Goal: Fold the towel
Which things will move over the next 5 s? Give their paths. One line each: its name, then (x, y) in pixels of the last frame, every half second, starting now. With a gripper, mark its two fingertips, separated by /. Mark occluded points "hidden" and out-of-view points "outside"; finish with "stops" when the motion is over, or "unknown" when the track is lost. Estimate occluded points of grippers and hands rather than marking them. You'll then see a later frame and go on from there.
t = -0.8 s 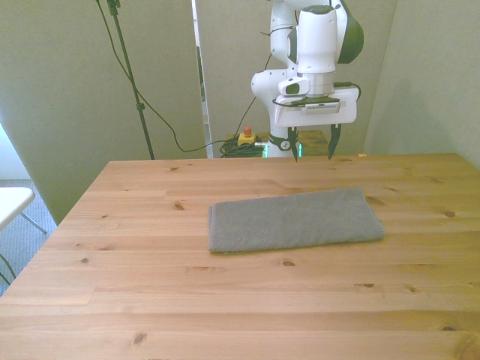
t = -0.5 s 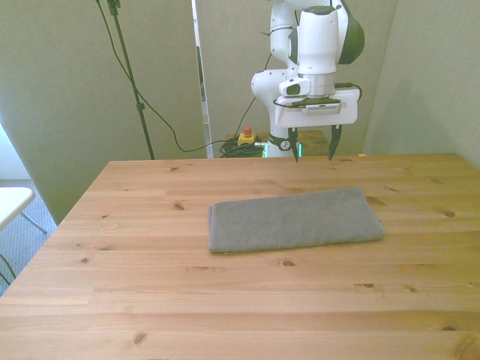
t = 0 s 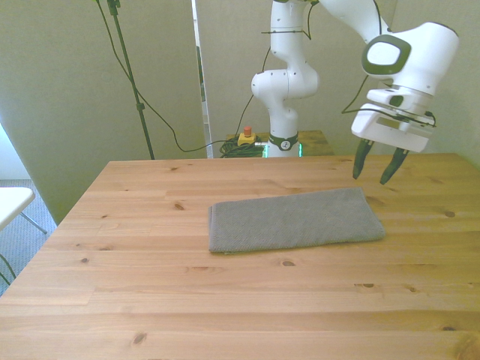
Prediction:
grey towel: (295, 220) (295, 220) (295, 220) (295, 220) (295, 220) (295, 220) (295, 220) (294, 219) (283, 211) (253, 212) (245, 215)
gripper: (354, 175)/(379, 179) (377, 192)/(399, 196) (364, 193)/(384, 198) (340, 194)/(362, 201) (333, 195)/(356, 201) (335, 197)/(355, 202) (336, 199)/(344, 201) (337, 196)/(338, 196) (317, 173)/(318, 173) (261, 161)/(263, 161) (245, 170)/(247, 170)

